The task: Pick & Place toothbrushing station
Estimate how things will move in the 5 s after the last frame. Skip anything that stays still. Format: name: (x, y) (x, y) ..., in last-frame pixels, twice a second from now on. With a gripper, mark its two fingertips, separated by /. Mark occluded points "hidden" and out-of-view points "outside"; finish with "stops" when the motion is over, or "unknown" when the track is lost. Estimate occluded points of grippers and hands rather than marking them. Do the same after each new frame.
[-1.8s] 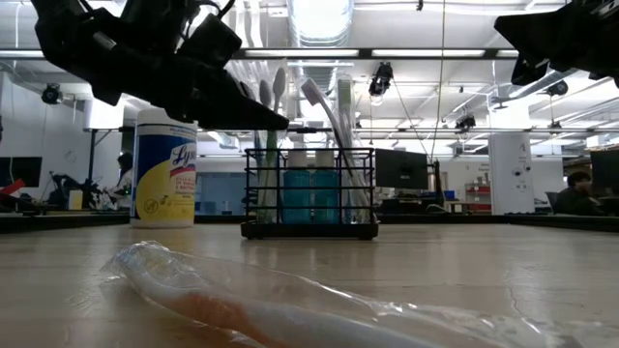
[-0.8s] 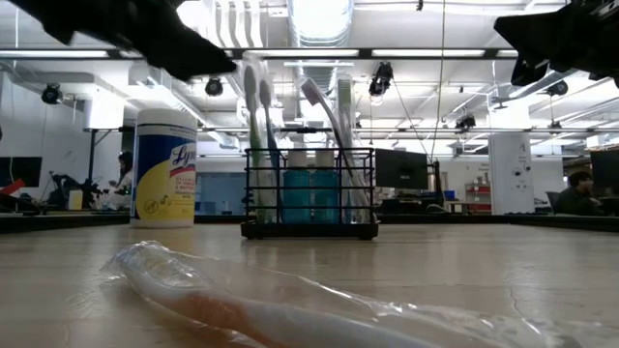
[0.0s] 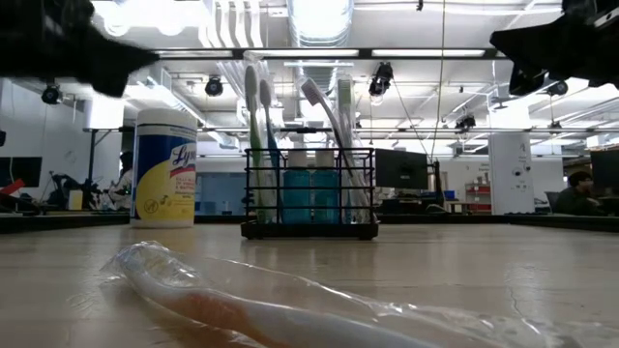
orange toothbrush in clear wrapper: (334, 321) (334, 321) (334, 321) (334, 321) (334, 321) (334, 321) (356, 314) (445, 285) (405, 263) (401, 104) (438, 12)
robot's left gripper: (157, 59)/(157, 58) (147, 91)/(147, 91) (146, 76)/(145, 76) (144, 72)/(144, 72) (142, 83)/(142, 83) (141, 89)/(141, 89) (143, 90)/(143, 90) (143, 91)/(143, 91) (143, 91)/(143, 91) (146, 70)/(146, 70) (147, 53)/(146, 53)
robot's right gripper: (491, 38)/(491, 38) (484, 42)/(484, 42) outside outside (93, 16)/(166, 102) (153, 160)/(236, 207) (199, 333)/(268, 314) (358, 328)/(360, 292) (359, 312)/(358, 308) (309, 38)/(309, 39) outside

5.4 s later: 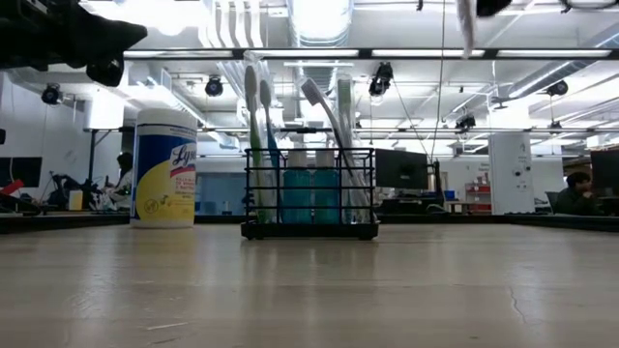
orange toothbrush in clear wrapper: (467, 17) (474, 25) (480, 34) (428, 26) (355, 22) (316, 24) (310, 21) (308, 20) (295, 18) (235, 9) (210, 24)
robot's left gripper: (146, 41)/(146, 41) (153, 56)/(153, 56) (186, 49)/(186, 49) outside outside outside outside outside outside outside outside
robot's right gripper: outside (474, 9)/(473, 10) (491, 30)/(490, 31) outside outside outside outside outside outside outside outside

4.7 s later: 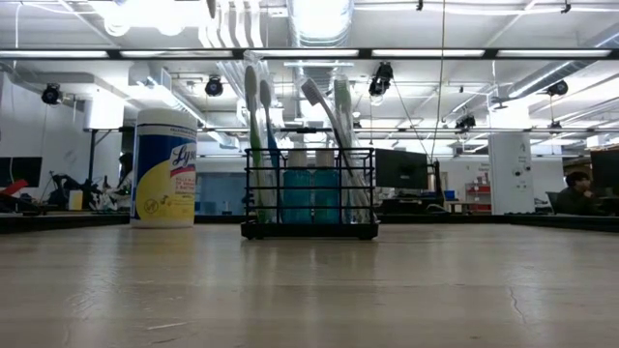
orange toothbrush in clear wrapper: (211, 6) (210, 37) (233, 63) (257, 87) (262, 122) (264, 147) stops
green toothbrush in clear wrapper: (257, 144) (257, 144) (257, 144) (271, 145) stops
robot's left gripper: outside outside (227, 20)/(227, 20) (257, 51)/(256, 50) (267, 93)/(266, 93) (271, 129)/(271, 129) (265, 139)/(265, 139) (264, 134)/(263, 134) (261, 103)/(254, 97) (200, 54)/(186, 43) (112, 12)/(109, 10)

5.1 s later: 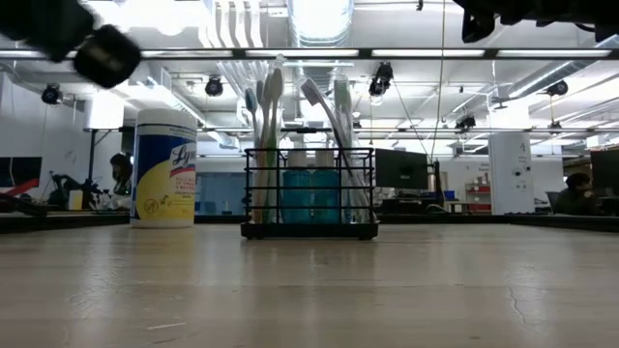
dark gray toothbrush in clear wrapper: hidden hidden hidden hidden (137, 18) (199, 13) (274, 12) (287, 12) (285, 13) (291, 13) (295, 12)
robot's left gripper: (74, 32)/(68, 28) outside outside outside (3, 136)/outside outside (267, 27)/(266, 27) (274, 23)/(273, 23) (269, 17)/(268, 17) (272, 21)/(271, 21) (271, 23)/(271, 23)
robot's right gripper: outside outside outside outside outside outside outside outside/(340, 1) outside outside outside

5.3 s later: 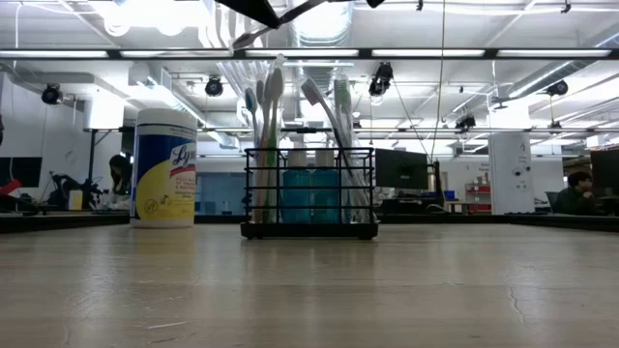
dark gray toothbrush in clear wrapper: (298, 12) hidden hidden hidden hidden hidden hidden (352, 4) (349, 8) (340, 13) (338, 14)
robot's left gripper: (272, 24)/(271, 24) outside outside outside outside outside outside outside outside outside outside

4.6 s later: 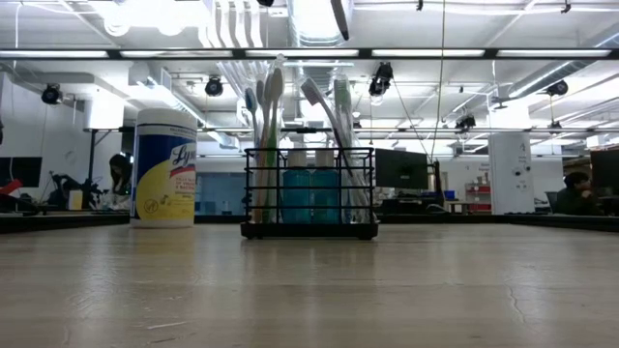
dark gray toothbrush in clear wrapper: (339, 15) (338, 14) (338, 13) (344, 9) (363, 5) (385, 13) (391, 36) (368, 79) (348, 118) (347, 134) (348, 141)
robot's left gripper: outside outside outside outside outside outside (187, 38)/(187, 38) stops
robot's right gripper: outside outside outside outside outside outside (390, 7)/(389, 9) (341, 87)/(340, 88) (336, 122)/(336, 123) (336, 138)/(335, 140) (336, 124)/(335, 134)

